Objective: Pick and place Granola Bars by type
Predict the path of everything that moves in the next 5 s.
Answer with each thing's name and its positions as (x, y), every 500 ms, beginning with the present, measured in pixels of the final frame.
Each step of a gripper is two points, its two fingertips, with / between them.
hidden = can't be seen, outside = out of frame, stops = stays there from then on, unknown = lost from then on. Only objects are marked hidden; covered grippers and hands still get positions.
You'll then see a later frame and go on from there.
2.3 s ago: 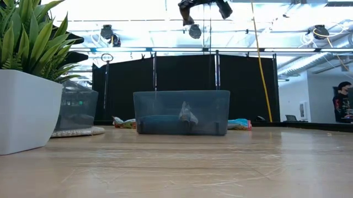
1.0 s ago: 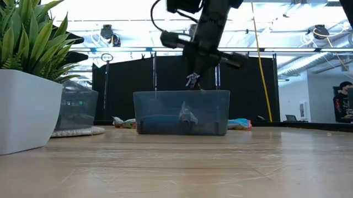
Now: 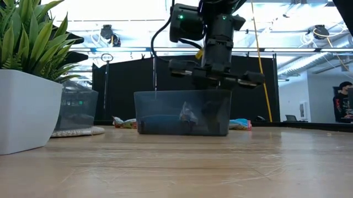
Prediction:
robot's left gripper: (89, 56)/(85, 40) (89, 56)/(85, 40) (89, 56)/(85, 40) (89, 56)/(85, 40) (89, 56)/(85, 40) (89, 54)/(85, 36) (88, 47)/(84, 24) (83, 30)/(88, 15) (79, 31)/(95, 26) (54, 65)/(75, 69) (51, 83)/(71, 90)
robot's right gripper: (206, 115)/(213, 117) (195, 107)/(217, 112) (186, 77)/(206, 86) (170, 41)/(182, 54) (163, 10)/(171, 26) outside/(162, 8) outside/(161, 7) outside/(161, 7) outside/(162, 6) outside outside

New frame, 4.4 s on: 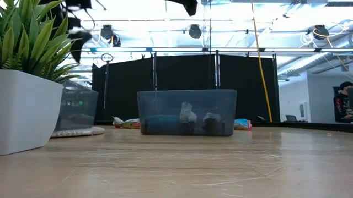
silver and orange granola bar: (74, 119) (74, 119) (74, 119) (74, 119) (74, 119) (74, 119) (89, 104) (114, 80) (140, 48) (158, 24) hidden
robot's left gripper: (58, 60)/(79, 63) (49, 80)/(69, 87) (49, 106)/(70, 112) (37, 126)/(60, 130) (44, 130)/(64, 130) (51, 130)/(56, 130) (65, 123)/(67, 123) (106, 93)/(108, 93) (143, 51)/(144, 50) (168, 12)/(168, 11) outside
robot's right gripper: outside outside outside outside outside outside outside outside outside/(225, 5) outside/(247, 18) outside

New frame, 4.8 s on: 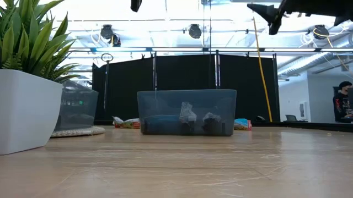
robot's right gripper: outside/(247, 3) outside outside outside outside outside outside outside outside outside outside

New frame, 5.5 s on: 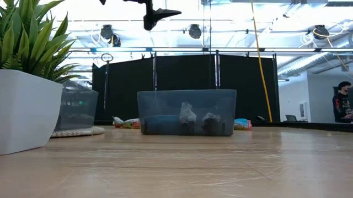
robot's left gripper: (183, 12)/outside (180, 21)/outside (180, 21)/outside (181, 19)/outside (181, 19)/outside (181, 17)/outside (179, 20)/outside (177, 16)/outside (176, 25)/(179, 8) (163, 47)/(167, 39) (156, 56)/(162, 49)
robot's right gripper: outside outside outside outside outside outside outside outside (216, 27)/(222, 32) (218, 77)/(222, 79) (221, 104)/(225, 104)

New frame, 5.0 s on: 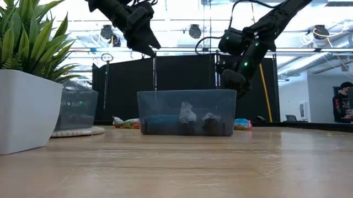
light blue granola bar: (237, 124) (237, 124) (236, 124) (229, 101) (202, 35) (190, 15) (181, 5) (173, 2) (165, 6) (158, 10) (129, 43)
robot's left gripper: (156, 56)/(162, 49) (156, 56)/(162, 48) (156, 56)/(162, 48) (158, 54)/(165, 45) (170, 25)/(175, 9) outside outside outside outside outside (140, 38)/(140, 37)
robot's right gripper: (221, 104)/(225, 104) (224, 121)/(228, 121) (227, 123)/(228, 123) (222, 101)/(222, 101) (202, 36)/(202, 36) outside outside outside outside outside outside

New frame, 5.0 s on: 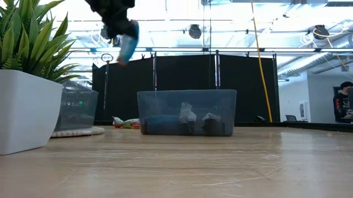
light blue granola bar: (129, 43) (86, 59) (82, 76) (77, 98) (75, 106) (75, 111) (74, 115) (73, 119) stops
robot's left gripper: (140, 38)/(140, 37) (100, 60)/(100, 60) (88, 81)/(87, 81) (77, 104)/(76, 103) (70, 119)/(70, 119) (74, 118)/(71, 119) (82, 93)/(79, 92) (115, 60)/(114, 56) (119, 62)/(117, 60) (127, 64)/(126, 63) (128, 66)/(127, 65)
robot's right gripper: outside outside outside outside outside outside outside (202, 4)/(204, 13) (233, 5)/(229, 20) (249, 11)/(244, 25) (257, 28)/(256, 41)

